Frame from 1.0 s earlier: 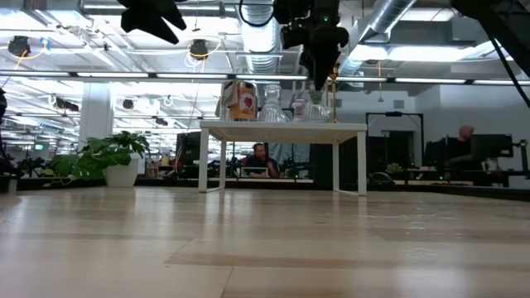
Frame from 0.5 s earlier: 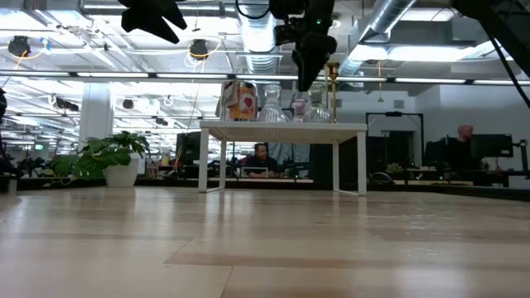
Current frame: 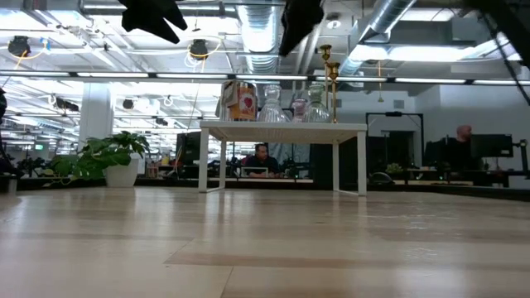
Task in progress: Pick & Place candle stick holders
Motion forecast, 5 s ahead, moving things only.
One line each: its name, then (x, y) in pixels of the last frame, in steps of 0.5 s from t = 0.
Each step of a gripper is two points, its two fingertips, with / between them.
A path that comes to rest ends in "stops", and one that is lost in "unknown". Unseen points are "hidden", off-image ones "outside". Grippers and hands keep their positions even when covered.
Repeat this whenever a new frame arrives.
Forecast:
clear ribbed glass candlestick holder: (316, 106) (316, 106) (316, 106) (316, 106) (314, 106) (308, 107) stops
robot's left gripper: (178, 42)/(184, 29) (172, 27)/(176, 17) (171, 19)/(172, 19) (172, 18)/(173, 18) (173, 17)/(173, 17) (174, 17)/(174, 16) (158, 18)/(158, 18) (135, 12)/(135, 12) (125, 34)/(125, 34) (127, 76)/(127, 76) (124, 84)/(124, 84)
robot's right gripper: (282, 57)/(281, 56) (334, 48)/(334, 48) (335, 86)/(335, 86) (327, 110)/(327, 110) (332, 114)/(332, 114) (323, 119)/(323, 119) (344, 54)/(344, 54) (395, 26)/(395, 26) (424, 40)/(424, 40) (403, 81)/(403, 81) (403, 86)/(403, 86)

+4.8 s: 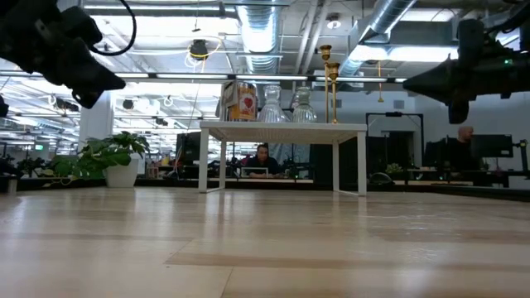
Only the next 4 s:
robot's left gripper: (124, 87)/(123, 86) (127, 103)/(127, 103) (139, 90)/(139, 90) (139, 93)/(139, 93) (139, 111)/(138, 110) (142, 73)/(141, 72) (142, 72)/(141, 71) (142, 72)/(141, 71) (146, 76)/(145, 75)

